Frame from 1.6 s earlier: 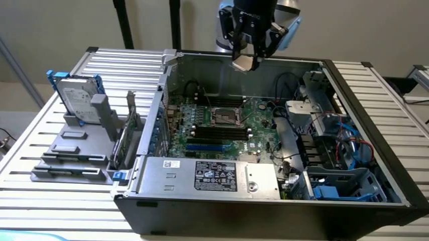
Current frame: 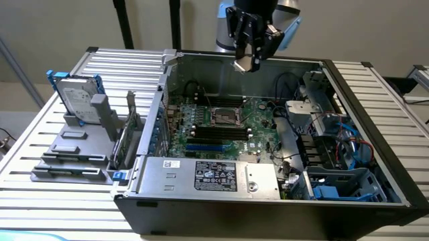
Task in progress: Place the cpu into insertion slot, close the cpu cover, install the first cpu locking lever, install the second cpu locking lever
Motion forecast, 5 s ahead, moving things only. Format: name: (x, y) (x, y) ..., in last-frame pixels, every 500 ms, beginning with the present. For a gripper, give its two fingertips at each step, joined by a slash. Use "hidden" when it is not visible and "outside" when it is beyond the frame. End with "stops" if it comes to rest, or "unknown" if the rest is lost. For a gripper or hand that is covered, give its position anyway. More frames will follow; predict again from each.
silver square CPU: (245, 64) (246, 65) (246, 65) (247, 65) (248, 65) (248, 66) (247, 67) (244, 68) (242, 69) (240, 72) (239, 75)
gripper: (254, 69)/(241, 59) (253, 69)/(242, 59) (253, 70)/(243, 59) (253, 70)/(244, 60) (252, 71)/(245, 60) (252, 71)/(246, 60) (249, 72)/(245, 61) (246, 73)/(243, 62) (244, 75)/(241, 64) (242, 78)/(239, 67) (240, 81)/(238, 70)

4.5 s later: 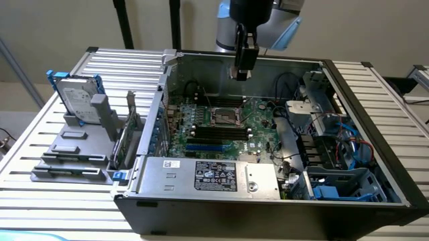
silver square CPU: (240, 72) (239, 75) (238, 78) (236, 81) (235, 84) (234, 86) (233, 89) (232, 92) (231, 94) (230, 97) (229, 99)
gripper: (242, 78)/(239, 67) (240, 81)/(238, 70) (238, 84)/(237, 73) (237, 87)/(236, 76) (236, 90)/(234, 79) (234, 92)/(233, 81) (233, 95)/(232, 84) (233, 97)/(232, 86) (232, 100)/(231, 89) (231, 103)/(231, 92) (231, 105)/(230, 94)

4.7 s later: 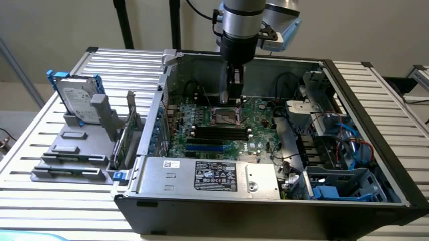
silver square CPU: (230, 98) (229, 100) (228, 103) (228, 105) (227, 107) (227, 108) (227, 110) (226, 111) stops
gripper: (231, 104)/(230, 93) (230, 106)/(230, 95) (230, 108)/(229, 97) (229, 110)/(228, 99) (228, 112)/(227, 101) (227, 114)/(227, 103) (227, 116)/(226, 105) (227, 118)/(226, 107) (226, 119)/(226, 108) stops

